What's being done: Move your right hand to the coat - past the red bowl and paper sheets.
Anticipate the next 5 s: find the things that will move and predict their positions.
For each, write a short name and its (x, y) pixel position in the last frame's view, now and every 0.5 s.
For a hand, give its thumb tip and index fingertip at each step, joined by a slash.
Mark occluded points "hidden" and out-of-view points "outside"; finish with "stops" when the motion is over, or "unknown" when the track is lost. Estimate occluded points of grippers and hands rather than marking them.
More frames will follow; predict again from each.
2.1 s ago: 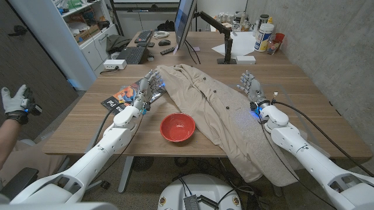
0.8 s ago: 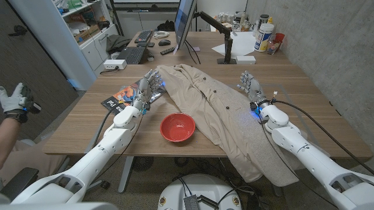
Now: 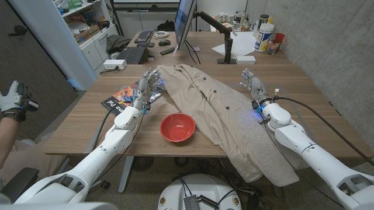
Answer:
left robot hand: (150, 68)/(157, 70) (150, 68)/(157, 69) (148, 67)/(155, 68) (147, 66)/(154, 67) (146, 65)/(153, 66) (145, 65)/(152, 66) (145, 65)/(152, 65) (145, 65)/(151, 65) (144, 65)/(151, 65) (143, 65)/(150, 65) (139, 65)/(146, 65)
right robot hand: (240, 83)/(245, 69) (240, 81)/(244, 68) (239, 80)/(241, 67) (237, 78)/(238, 65) (236, 76)/(235, 65) (231, 73)/(232, 64) (226, 68)/(229, 62) (222, 66)/(226, 61) (218, 67)/(224, 60) (215, 70)/(222, 59) (213, 71)/(222, 59)
gloved human hand: (0, 92)/(16, 81) (0, 96)/(11, 82) (0, 97)/(6, 80) (0, 96)/(2, 82) (0, 97)/(0, 83) outside outside outside outside outside outside

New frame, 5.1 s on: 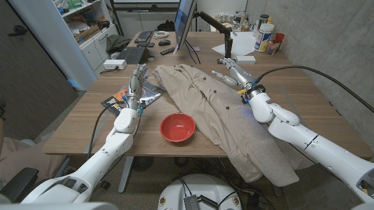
right robot hand: (212, 72)/(221, 59) (209, 74)/(219, 59) (204, 77)/(213, 60) (201, 80)/(210, 60) (198, 80)/(207, 61) (195, 83)/(204, 63) (192, 85)/(201, 65) (188, 87)/(197, 67) (185, 90)/(193, 69) (182, 92)/(189, 72) (182, 93)/(189, 73)

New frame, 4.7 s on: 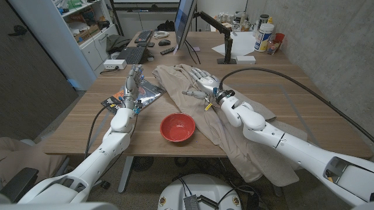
right robot hand: (182, 92)/(189, 72) (183, 93)/(190, 74) (182, 94)/(189, 74) (182, 94)/(189, 75) (182, 96)/(188, 76) (182, 97)/(188, 78) (183, 98)/(188, 79) (183, 99)/(188, 79) (183, 99)/(188, 80) stops

